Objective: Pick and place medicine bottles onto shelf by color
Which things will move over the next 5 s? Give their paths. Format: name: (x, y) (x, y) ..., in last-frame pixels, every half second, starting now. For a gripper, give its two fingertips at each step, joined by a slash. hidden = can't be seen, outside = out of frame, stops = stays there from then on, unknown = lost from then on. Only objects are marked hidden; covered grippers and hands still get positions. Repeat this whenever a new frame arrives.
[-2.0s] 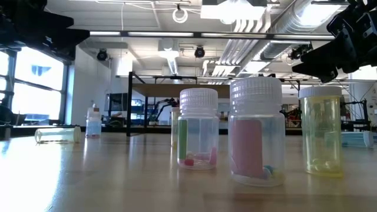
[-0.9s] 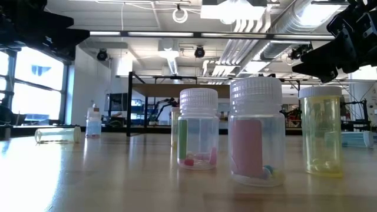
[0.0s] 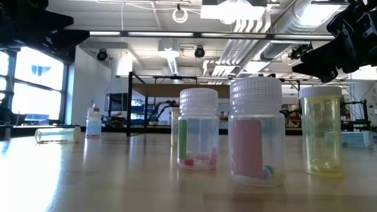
robot's left gripper: (88, 34)/(73, 22) (88, 34)/(73, 20) (95, 42)/(85, 29) (97, 41)/(93, 27) (97, 35)/(101, 26) (103, 60)/(110, 51) (98, 70)/(109, 62) (91, 94)/(104, 89) (91, 103)/(106, 101) (91, 111)/(105, 110) (89, 113)/(104, 114)

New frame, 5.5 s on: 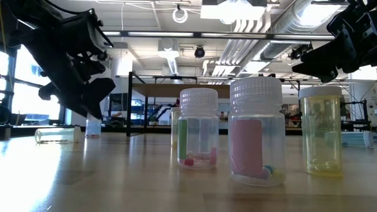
clear bottle with blue label: (94, 125) (95, 122) (104, 82) (130, 52) (154, 52) (158, 62) (157, 73) (156, 80) stops
robot's left gripper: (91, 116)/(100, 118) (94, 113)/(101, 114) (103, 74)/(110, 75) (126, 44)/(132, 44) (154, 43)/(159, 43) (154, 69)/(160, 69) (153, 79)/(158, 78) (151, 80)/(158, 79) (153, 75)/(161, 74) (150, 54)/(158, 52) (149, 50)/(154, 47)

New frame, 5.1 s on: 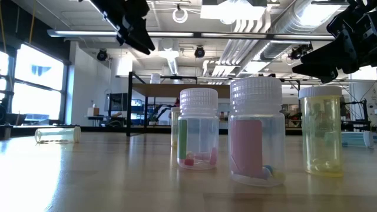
robot's left gripper: (149, 54)/(153, 50) (146, 56)/(147, 48) (142, 45)/(138, 32) (150, 28)/(149, 14) (152, 31)/(151, 18) (152, 32)/(151, 19) (151, 33)/(151, 20) (151, 33)/(151, 21) (151, 34)/(150, 21) (151, 34)/(150, 21) (152, 39)/(151, 27)
robot's right gripper: (300, 61)/(292, 70) (300, 61)/(292, 70) (300, 62)/(292, 70) (300, 57)/(292, 70) (293, 36)/(287, 53) (290, 17)/(282, 35) (260, 20)/(256, 34) (223, 55)/(224, 61) (200, 85)/(203, 89) (198, 96)/(202, 100) (201, 113)/(205, 115)

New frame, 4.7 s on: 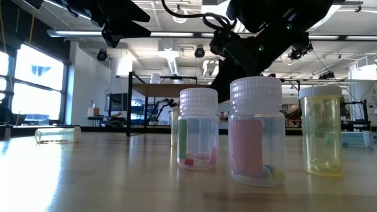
blue vial with pink label: (204, 128) (204, 128) (204, 122) (202, 92) (203, 69) (216, 68) (229, 67) (237, 70) (238, 79) (239, 82) (239, 82)
robot's left gripper: (151, 34)/(150, 21) (152, 39)/(152, 27) (152, 38)/(152, 27) (152, 39)/(152, 27) (151, 40)/(151, 29) (151, 40)/(151, 29) (151, 41)/(151, 29) (151, 40)/(151, 29) (151, 41)/(151, 29) (151, 41)/(151, 29) (149, 44)/(149, 33)
robot's right gripper: (201, 102)/(204, 106) (201, 114)/(204, 116) (202, 115)/(204, 116) (203, 109)/(204, 110) (202, 47)/(204, 50) (216, 20)/(220, 23) (233, 47)/(237, 48) (233, 70)/(237, 72) (234, 78)/(238, 79) (233, 78)/(241, 80) (235, 62)/(242, 65)

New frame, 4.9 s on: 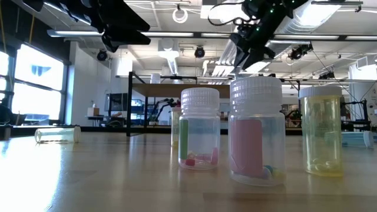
yellow vial with white cap: (179, 128) (179, 128) (179, 128) (179, 128) (179, 128) (182, 128) (186, 125) (187, 118) (189, 111) (186, 62) (179, 35)
robot's left gripper: (150, 42)/(150, 31) (146, 58)/(145, 49) (154, 96)/(154, 94) (163, 113)/(164, 113) (173, 117)/(175, 116) (186, 114)/(190, 114) (187, 112)/(192, 112) (187, 112)/(190, 113) (189, 106)/(192, 106) (187, 52)/(190, 49) (176, 18)/(180, 16)
robot's right gripper: (234, 66)/(242, 69) (238, 48)/(245, 53) (236, 39)/(242, 45) (238, 41)/(244, 46) (243, 45)/(249, 49) (244, 46)/(250, 50) (244, 47)/(251, 51) (244, 47)/(251, 51) (245, 47)/(251, 51) (248, 49)/(254, 53) (248, 49)/(254, 53)

